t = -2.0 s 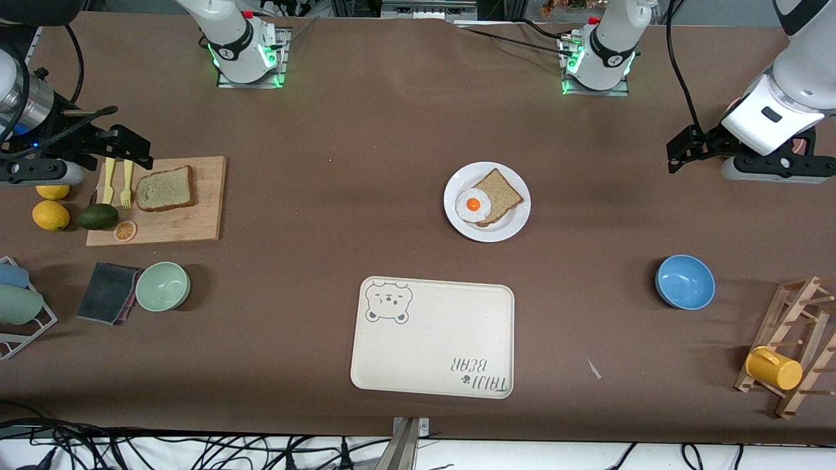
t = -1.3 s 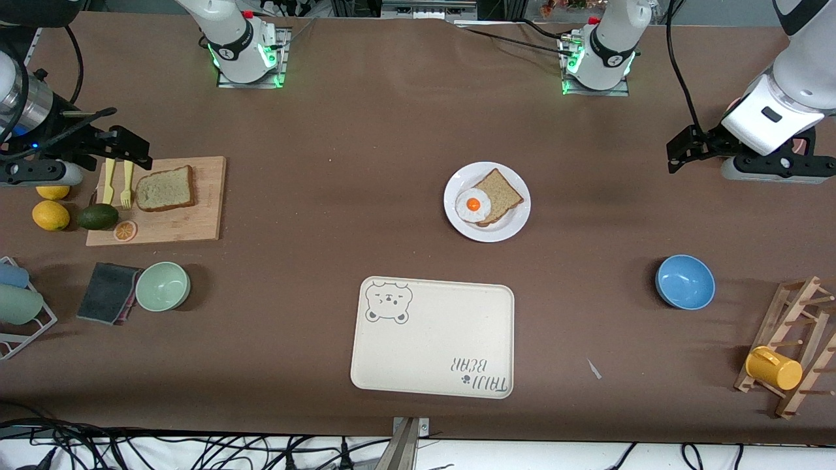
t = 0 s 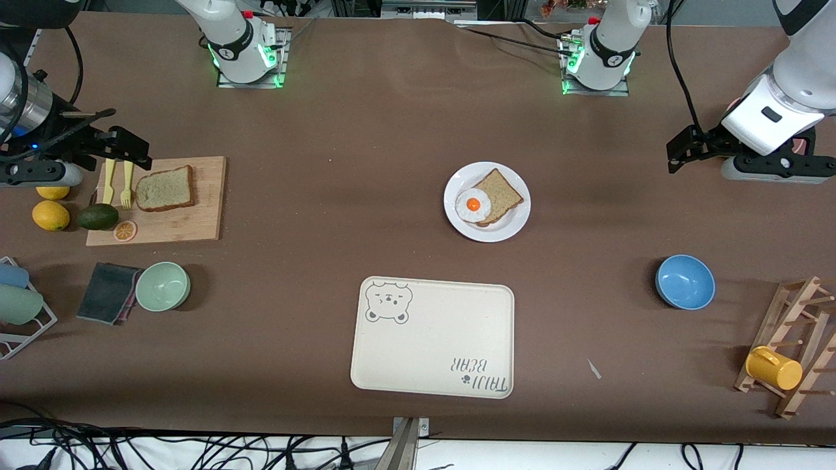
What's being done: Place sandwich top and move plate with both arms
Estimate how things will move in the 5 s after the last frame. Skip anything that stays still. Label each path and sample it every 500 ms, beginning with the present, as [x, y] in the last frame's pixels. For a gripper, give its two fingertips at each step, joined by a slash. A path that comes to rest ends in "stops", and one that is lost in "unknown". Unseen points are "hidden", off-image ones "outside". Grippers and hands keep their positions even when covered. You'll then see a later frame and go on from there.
robot's right gripper: [97, 166]/[148, 166] [97, 166]/[148, 166] [97, 167]/[148, 166] [132, 193]/[177, 192] [163, 206]/[202, 204] [169, 183]/[206, 181] [175, 185]/[201, 183] [181, 187]/[190, 187] [181, 188]/[183, 188] [178, 185]/[180, 185] [265, 172]/[267, 172]

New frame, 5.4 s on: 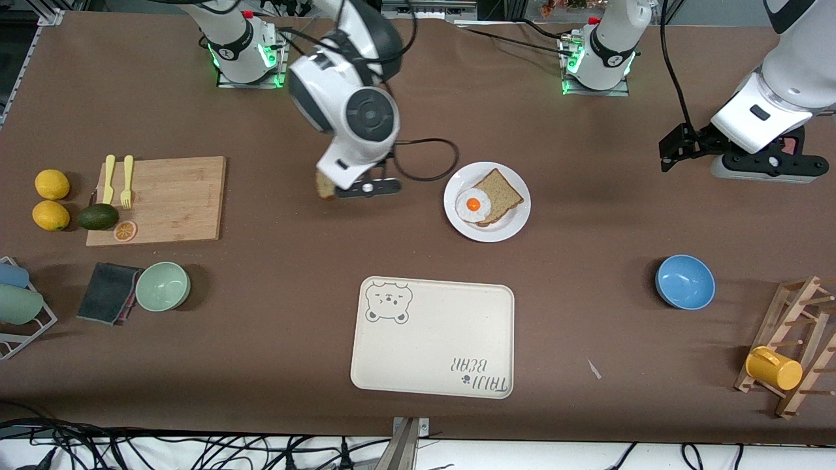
bread slice: [340, 181] [426, 183] [466, 188] [479, 193] [483, 197] stops
robot's left gripper: [664, 167]/[716, 171] [664, 167]/[716, 171] [664, 167]/[716, 171] [664, 167]/[716, 171] [664, 167]/[716, 171] [664, 167]/[716, 171] [664, 167]/[716, 171] [664, 166]/[716, 171] [658, 171]/[710, 175] [604, 187]/[646, 193] [537, 218]/[564, 225]
robot's right gripper: [358, 160]/[360, 160] [443, 160]/[445, 160] [485, 166]/[487, 166] [488, 170]/[489, 170] [492, 180]/[509, 178] [464, 169]/[501, 165] [379, 156]/[420, 154] [270, 175]/[314, 172] [146, 172]/[193, 169] [87, 163]/[139, 162] [94, 167]/[145, 164]

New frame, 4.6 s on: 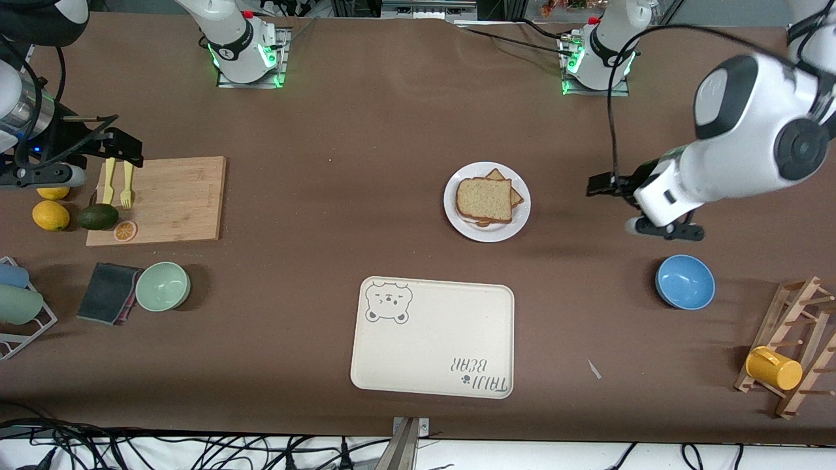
bread slice: [485, 200] [485, 200] [485, 200] [485, 200] [485, 200] [484, 200] [476, 206] [476, 209] [479, 228] [473, 278] [466, 324]
white plate: [487, 201] [487, 201] [487, 201] [487, 201] [487, 201] [487, 201] [483, 201] [483, 201] [485, 220] [478, 267] [467, 311]
bread slice: [495, 197] [495, 197] [495, 197] [495, 197] [495, 197] [495, 197] [489, 193] [489, 194] [490, 210] [480, 256] [466, 300]
robot's left gripper: [588, 191]/[627, 197] [530, 220]/[554, 230] [519, 222]/[534, 238] [512, 224]/[520, 236] [505, 227]/[511, 237] [499, 229]/[503, 235] [497, 227]/[498, 229] [498, 227]/[499, 229] [505, 243]/[505, 244] [505, 283]/[505, 284] [497, 332]/[498, 332]

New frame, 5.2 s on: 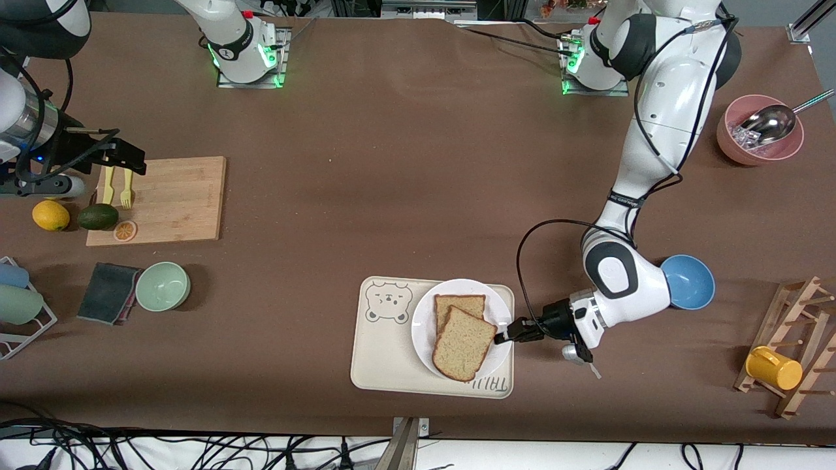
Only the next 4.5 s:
robot's left gripper: [494, 340]/[495, 340] [479, 335]/[480, 335] [477, 336]/[485, 338] [487, 333]/[505, 343] [506, 315]/[532, 328] [543, 286]/[580, 301] [593, 249]/[638, 261] [623, 196]/[674, 209] [662, 171]/[713, 177] [650, 172]/[699, 179]

